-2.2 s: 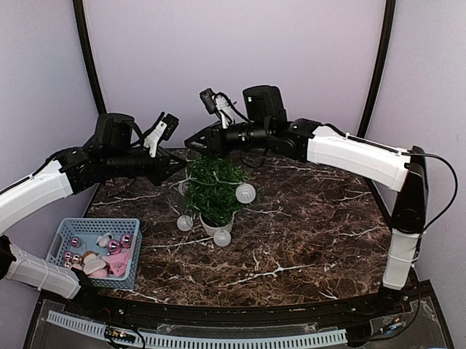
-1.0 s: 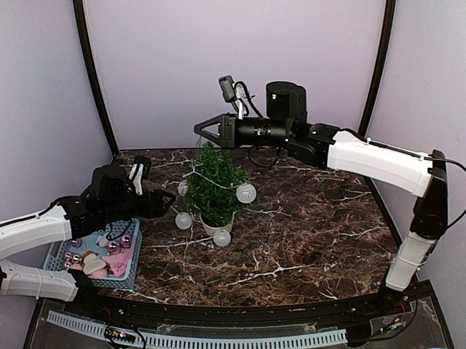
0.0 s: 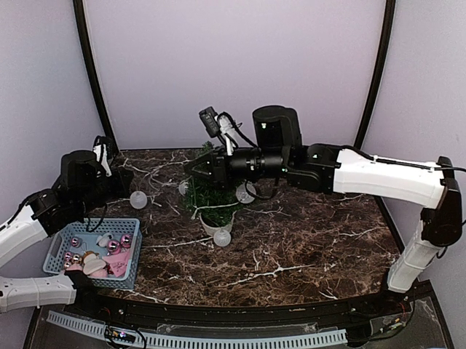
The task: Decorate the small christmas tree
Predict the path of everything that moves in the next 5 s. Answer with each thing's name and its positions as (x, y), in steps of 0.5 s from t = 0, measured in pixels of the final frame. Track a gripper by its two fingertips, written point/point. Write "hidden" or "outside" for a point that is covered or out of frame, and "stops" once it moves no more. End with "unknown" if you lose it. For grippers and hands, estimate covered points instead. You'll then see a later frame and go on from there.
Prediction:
string lights with white balls: (191, 198) (186, 194) (190, 186) (199, 180) (206, 177) (210, 175) (215, 171) (219, 173) stops
left gripper: (134, 175)/(133, 173) (123, 159)/(121, 158) (133, 136)/(131, 135) (155, 119)/(154, 117) (168, 110)/(167, 108) (179, 108)/(178, 106) (198, 94)/(198, 91) (217, 102)/(217, 99) (221, 110)/(221, 108) (210, 133)/(208, 130) (190, 152)/(185, 148)
right gripper: (184, 169)/(186, 167) (188, 175)/(189, 173) (185, 169)/(189, 166) (184, 156)/(191, 153) (172, 154)/(195, 142) (184, 130)/(205, 119) (222, 126)/(224, 123) (216, 133)/(222, 128) (225, 119)/(228, 117) (231, 109)/(232, 108) (229, 112)/(231, 110)

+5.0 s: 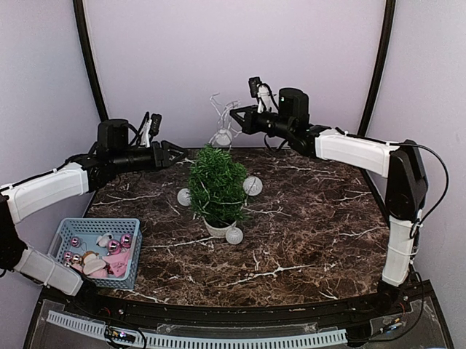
string lights with white balls: (221, 174) (221, 175) (220, 175) (220, 177) (222, 180) (226, 181) (229, 182) (232, 184) (235, 185) (235, 185) (238, 187)
left gripper: (188, 153)/(183, 150) (195, 161)/(194, 158) (184, 159)/(184, 157) (184, 166)/(183, 164) (189, 171)/(188, 169) (190, 165)/(189, 162) (179, 148)/(178, 144) (209, 173)/(195, 164) (202, 191)/(197, 187) (203, 193)/(199, 190) (198, 191)/(196, 189)
right gripper: (229, 113)/(231, 111) (228, 115)/(229, 113) (229, 114)/(230, 112) (229, 117)/(231, 115) (235, 122)/(237, 119) (249, 126)/(251, 124) (260, 131)/(262, 129) (268, 135)/(270, 133) (278, 139)/(280, 136) (281, 144)/(282, 142) (291, 146)/(292, 144)

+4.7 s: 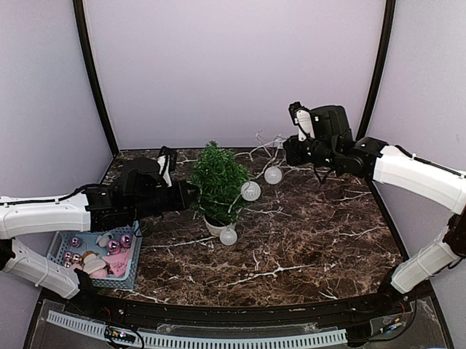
string lights with white balls: (236, 185) (240, 188) (243, 190) (244, 190) (240, 196) (236, 207) (233, 210) (231, 212) (230, 216) (230, 222) (230, 224)
left gripper: (200, 190)/(198, 188) (196, 191)/(194, 189) (193, 191)/(192, 188) (191, 190)/(189, 188) (197, 186)/(193, 182) (203, 207)/(190, 196) (243, 228)/(229, 221) (262, 238)/(255, 235) (244, 246)/(243, 243) (231, 252)/(229, 250) (226, 253)/(224, 251)
right gripper: (282, 145)/(284, 142) (296, 147)/(298, 145) (307, 151)/(309, 149) (315, 153)/(317, 151) (300, 177)/(301, 175) (286, 199)/(288, 197) (279, 207)/(281, 205) (276, 210)/(277, 207) (275, 212)/(279, 207) (262, 219)/(267, 214) (252, 218)/(255, 215)

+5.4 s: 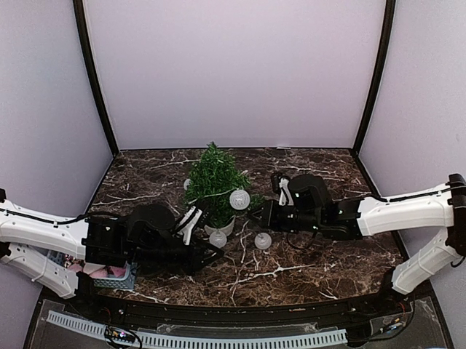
string lights with white balls: (229, 224) (217, 214) (207, 206) (202, 201) (204, 192) (208, 190) (209, 188) (205, 182) (210, 158) (215, 154) (216, 161)
left gripper: (224, 254)/(223, 252) (170, 208)/(169, 206) (133, 168)/(132, 166) (127, 142)/(126, 139) (129, 103)/(128, 101) (150, 96)/(149, 93) (161, 108)/(155, 103) (173, 153)/(149, 141) (197, 176)/(173, 167) (214, 191)/(201, 183) (215, 201)/(210, 196)
right gripper: (247, 214)/(249, 212) (259, 213)/(261, 211) (259, 215)/(261, 213) (244, 214)/(247, 211) (238, 170)/(249, 164) (167, 157)/(185, 145) (163, 145)/(167, 143) (169, 112)/(171, 109) (183, 68)/(184, 65) (197, 58)/(199, 55) (202, 63)/(203, 60)

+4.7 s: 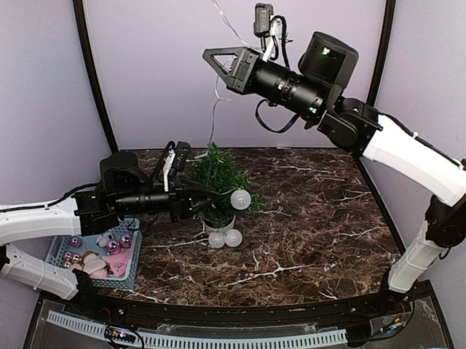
string lights with white balls: (217, 153) (215, 166) (212, 179) (222, 171) (229, 168) (235, 174) (240, 173) (241, 174) (224, 165) (216, 164) (210, 166)
left gripper: (221, 196)/(211, 188) (212, 203)/(210, 200) (195, 208)/(195, 206) (216, 170)/(215, 168) (247, 160)/(246, 158) (273, 160)/(272, 158) (291, 159)/(290, 157) (285, 159)/(284, 157) (196, 134)/(195, 131) (162, 131)/(162, 129) (148, 134)/(147, 131)
right gripper: (202, 55)/(204, 52) (201, 67)/(203, 64) (202, 97)/(202, 94) (228, 87)/(229, 84) (238, 87)/(239, 84) (239, 94)/(240, 91) (243, 93)/(244, 90) (244, 96)/(245, 93) (250, 95)/(252, 92) (255, 92)/(257, 90) (256, 95)/(258, 92)

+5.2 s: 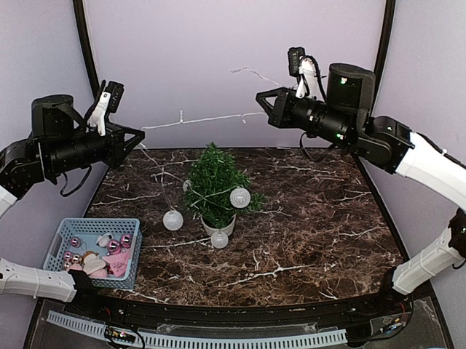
string lights with white balls: (208, 167) (212, 161) (216, 168) (213, 176) (212, 178) (213, 173) (214, 171) (214, 172) (214, 172) (214, 176) (215, 179)
left gripper: (145, 135)/(144, 132) (164, 109)/(163, 106) (191, 109)/(190, 107) (207, 115)/(206, 113) (212, 121)/(212, 119) (201, 128)/(201, 126) (202, 135)/(201, 133) (205, 135)/(204, 133) (199, 133)/(199, 131) (187, 130)/(187, 128) (181, 127)/(181, 124)
right gripper: (256, 97)/(257, 95) (262, 94)/(264, 91) (272, 108)/(274, 105) (237, 119)/(241, 113) (217, 119)/(221, 112) (221, 98)/(223, 94) (224, 91)/(224, 89) (225, 95)/(226, 93) (226, 96)/(226, 94) (240, 113)/(241, 111) (250, 129)/(250, 127)

